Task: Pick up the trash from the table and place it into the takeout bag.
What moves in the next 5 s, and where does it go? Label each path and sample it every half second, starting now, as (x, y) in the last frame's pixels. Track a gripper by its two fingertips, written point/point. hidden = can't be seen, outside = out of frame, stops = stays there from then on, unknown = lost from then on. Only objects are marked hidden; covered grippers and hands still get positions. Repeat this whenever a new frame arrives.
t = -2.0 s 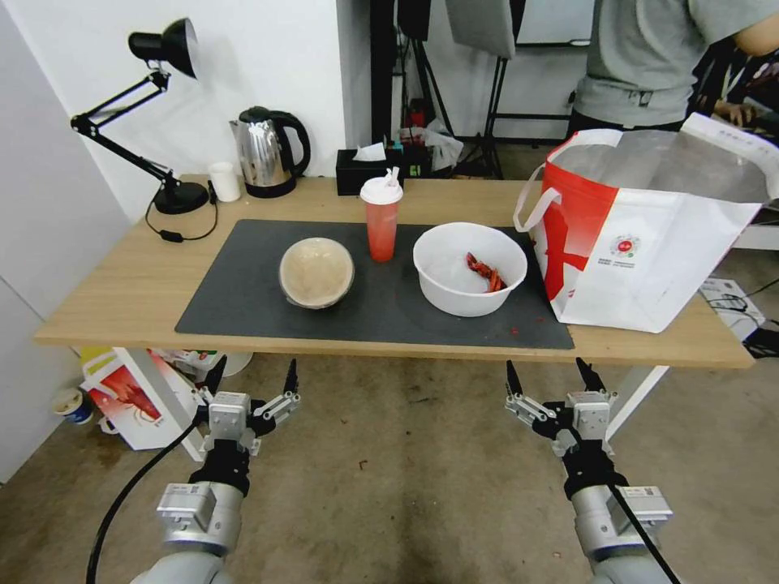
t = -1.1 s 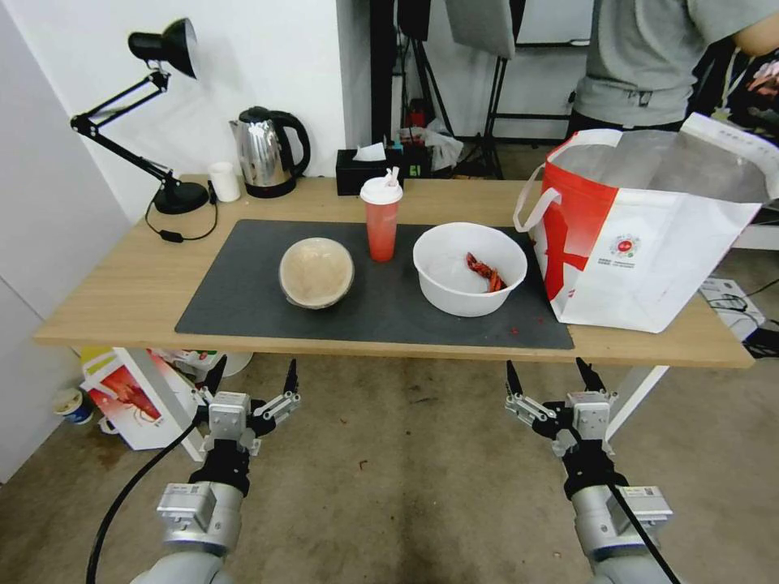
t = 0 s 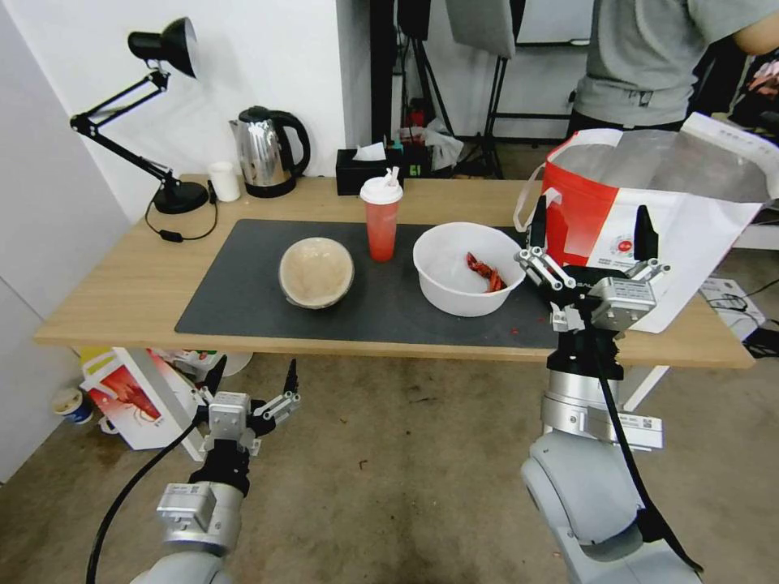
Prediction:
robot's right gripper: (639, 207)/(543, 198) (637, 209)/(541, 201) (616, 194)/(522, 198) (618, 162)/(528, 191) (574, 157)/(499, 201) (536, 184)/(482, 240) (530, 192)/(489, 253) (524, 209)/(494, 273) (496, 222)/(475, 285) (454, 227)/(437, 285) (469, 252)/(456, 309)

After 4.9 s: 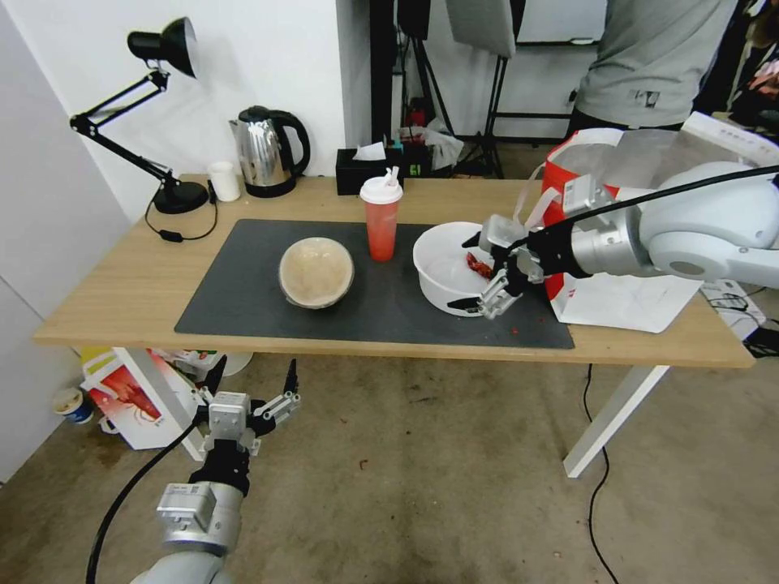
robot's right gripper: (465, 249)/(451, 306) (489, 256)/(474, 312) (502, 266)/(487, 319) (501, 264)/(487, 314) (487, 272)/(475, 322) (478, 278)/(468, 327) (478, 280)/(468, 327) (467, 293)/(460, 338) (458, 302)/(454, 326) (454, 310)/(454, 310) (449, 309)/(449, 309)

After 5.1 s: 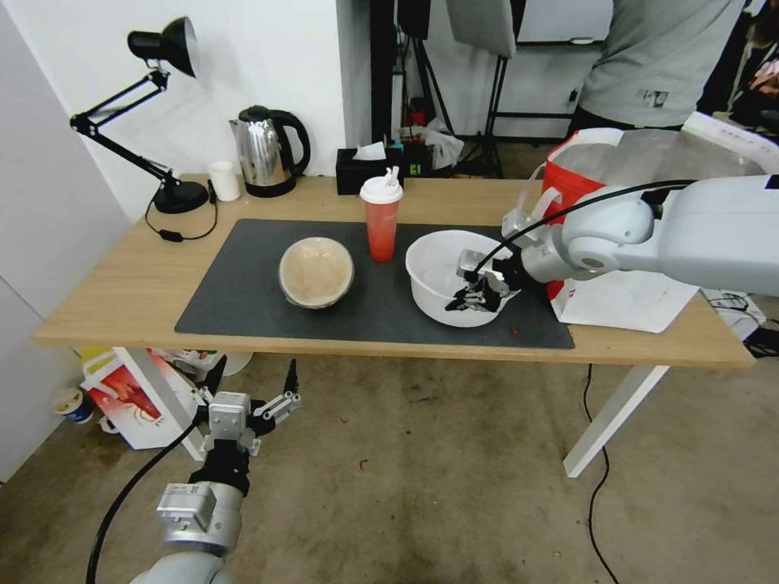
white plastic takeout bowl with food scraps: (463, 277) (460, 264) (462, 228) (460, 210) (457, 189) (453, 156) (474, 120) (521, 86) (577, 58) (626, 62) (655, 89)
robot's right gripper: (449, 307)/(449, 308) (449, 292)/(449, 292) (450, 244)/(450, 244) (456, 231)/(456, 232) (445, 209)/(444, 210) (434, 177)/(434, 177) (452, 140)/(452, 140) (499, 108)/(499, 108) (561, 71)/(561, 71) (615, 70)/(614, 70) (642, 103)/(641, 104)

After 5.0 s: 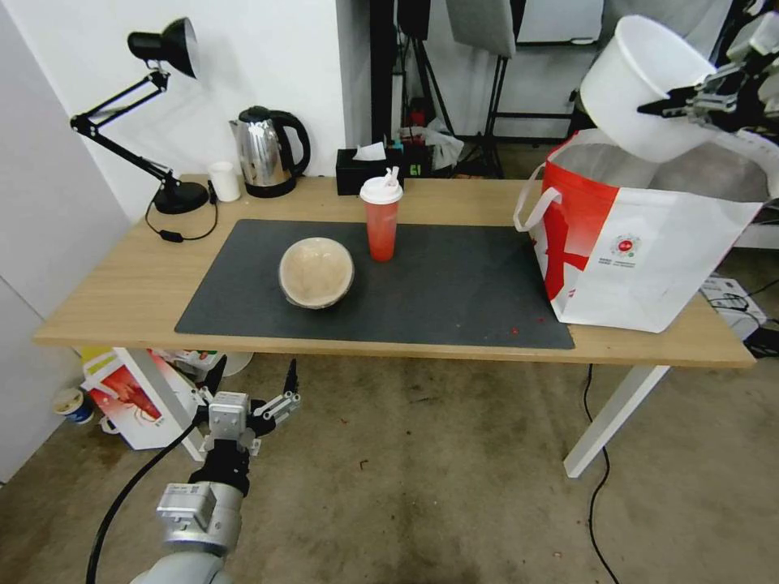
white plastic takeout bowl with food scraps: (655, 89) (669, 109) (671, 101) hidden hidden hidden hidden hidden hidden hidden hidden
robot's right gripper: (642, 103)/(641, 104) (658, 128)/(657, 129) (656, 122)/(656, 123) (666, 106)/(643, 135) (684, 96)/(642, 150) (666, 68)/(609, 120) (668, 30)/(589, 85) (730, 38)/(630, 77) outside/(704, 100) outside/(724, 174) (726, 232)/(629, 241)

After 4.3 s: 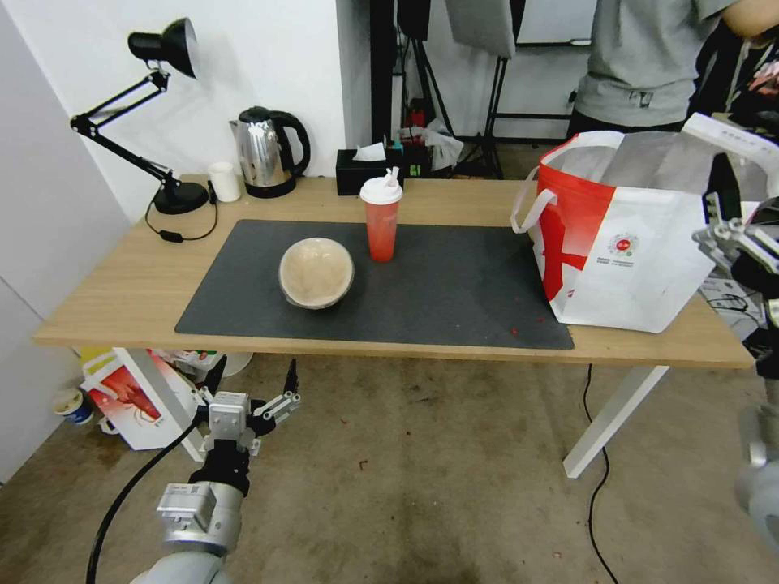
robot's right gripper: outside/(719, 150) outside/(682, 208) (691, 247)/(597, 257) (676, 267)/(584, 276) (676, 274)/(583, 281) (622, 286)/(539, 300) (531, 281)/(465, 302) (527, 268)/(469, 288) (511, 256)/(459, 275) (491, 244)/(442, 263) (476, 244)/(430, 261)

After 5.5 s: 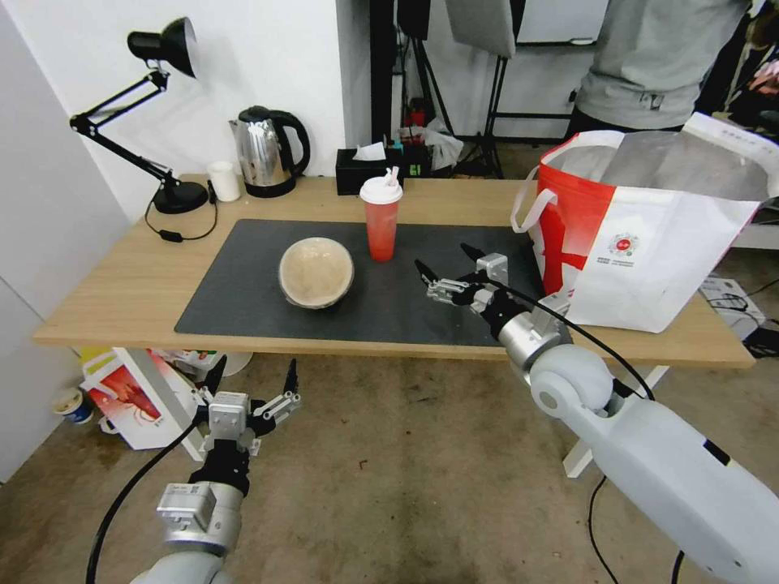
robot's right gripper: (461, 246)/(417, 262) (455, 237)/(412, 253) (443, 230)/(401, 244) (434, 223)/(392, 235) (424, 224)/(384, 235) (413, 216)/(372, 228) (419, 214)/(380, 226) (416, 215)/(378, 227) (411, 209)/(373, 221) (407, 210)/(369, 222) (401, 213)/(370, 223)

